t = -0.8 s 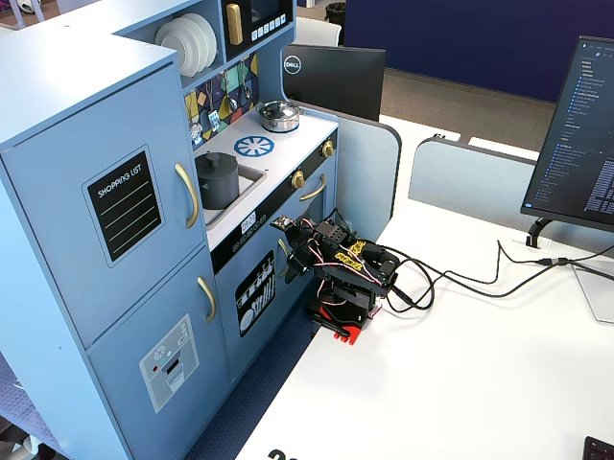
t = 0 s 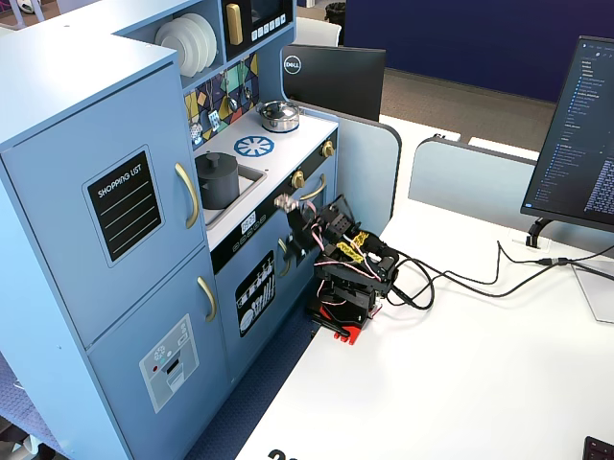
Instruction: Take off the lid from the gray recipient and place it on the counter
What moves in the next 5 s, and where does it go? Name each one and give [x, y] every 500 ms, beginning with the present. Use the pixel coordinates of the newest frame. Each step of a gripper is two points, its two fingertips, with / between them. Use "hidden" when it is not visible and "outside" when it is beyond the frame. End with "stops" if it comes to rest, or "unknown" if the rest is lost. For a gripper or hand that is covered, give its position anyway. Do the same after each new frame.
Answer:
gray round lid with knob: [216, 164] [216, 164] [216, 164] [216, 164] [216, 164] [216, 164] [228, 135] [270, 130] [270, 149] [270, 152] [270, 156]
black robot gripper: [287, 264]/[285, 261] [250, 190]/[263, 181] [229, 171]/[246, 159] [214, 172]/[233, 159] [203, 170]/[219, 158] [204, 164]/[212, 158] [220, 132]/[225, 128] [264, 125]/[270, 123] [263, 143]/[270, 141] [260, 141]/[272, 139] [258, 140]/[274, 136]

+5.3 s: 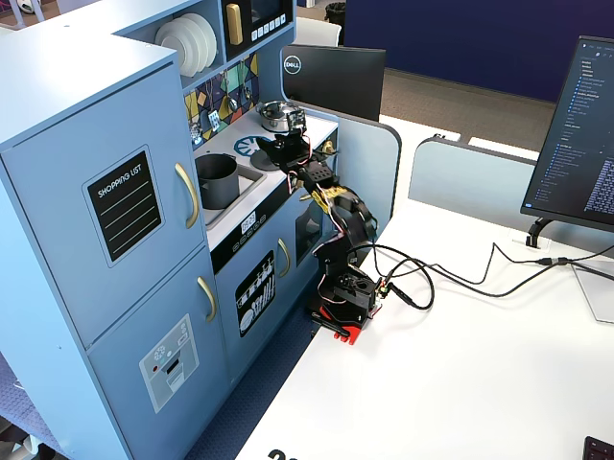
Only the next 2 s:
black robot gripper: [256, 139]/[275, 135] [275, 225]/[279, 221] [284, 265]/[282, 261] [286, 275]/[284, 271] [288, 281]/[286, 277]

